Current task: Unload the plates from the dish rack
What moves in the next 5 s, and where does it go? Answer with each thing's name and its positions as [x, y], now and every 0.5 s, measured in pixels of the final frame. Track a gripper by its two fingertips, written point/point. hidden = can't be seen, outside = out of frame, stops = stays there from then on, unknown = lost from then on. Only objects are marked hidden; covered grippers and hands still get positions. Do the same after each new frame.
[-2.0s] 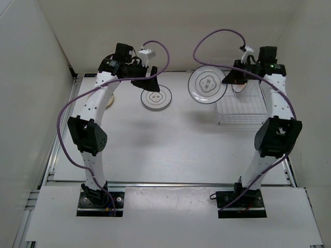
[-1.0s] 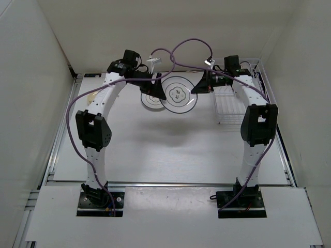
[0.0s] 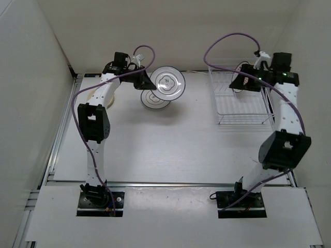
white plate with dark rim and emblem: [167, 84] [157, 90] [156, 91] [155, 95] [155, 95] [151, 97] stops
robot's left gripper: [155, 88]/[156, 88] [150, 97]/[150, 96] [148, 96]/[148, 95] [146, 101]/[147, 100] [145, 102]/[148, 97] [139, 100]/[145, 94] [136, 97]/[145, 93] [132, 96]/[142, 94] [126, 81]/[139, 80] [128, 78]/[143, 81] [129, 84]/[143, 87]
robot's right gripper: [230, 86]/[241, 88] [248, 106]/[262, 106] [247, 109]/[261, 110] [245, 112]/[259, 113] [243, 114]/[257, 115] [240, 118]/[253, 119] [238, 119]/[250, 121] [237, 117]/[250, 119] [253, 78]/[267, 79] [246, 76]/[260, 76] [246, 73]/[258, 74]

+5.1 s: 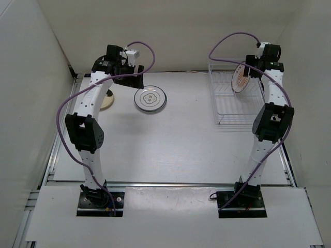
plate with orange sunburst pattern: [241, 77] [241, 77] [243, 73] [244, 57] [218, 73] [198, 89] [188, 93] [179, 98] [173, 99] [162, 86] [151, 86]
robot's left gripper: [129, 84]/[143, 87] [130, 86]/[144, 89] [132, 88]/[146, 90] [134, 87]/[148, 88] [142, 88]/[153, 90] [153, 92]/[158, 94] [158, 93]/[160, 90] [158, 93]/[162, 89] [160, 91]/[160, 91] [155, 82]/[155, 82] [133, 79]/[134, 79]
robot's right gripper: [245, 74]/[258, 74] [246, 77]/[247, 77] [249, 76]/[249, 76] [258, 54]/[258, 54] [227, 77]/[227, 77] [207, 92]/[207, 92] [195, 96]/[195, 96] [188, 98]/[188, 98] [183, 97]/[183, 97] [188, 93]/[198, 94] [229, 89]/[246, 88]

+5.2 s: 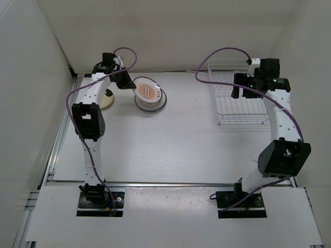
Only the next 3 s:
plate with orange sunburst pattern: [147, 90] [148, 96] [150, 99] stops
robot's left gripper: [135, 87]/[135, 87] [136, 95]/[136, 95] [140, 98]/[140, 98] [140, 102]/[146, 96] [132, 97]/[142, 92] [125, 95]/[138, 91] [93, 73]/[111, 72]
robot's right gripper: [232, 95]/[249, 95] [234, 104]/[251, 103] [232, 104]/[249, 103] [230, 105]/[246, 104] [226, 111]/[241, 111] [226, 111]/[242, 112] [243, 113]/[263, 115]

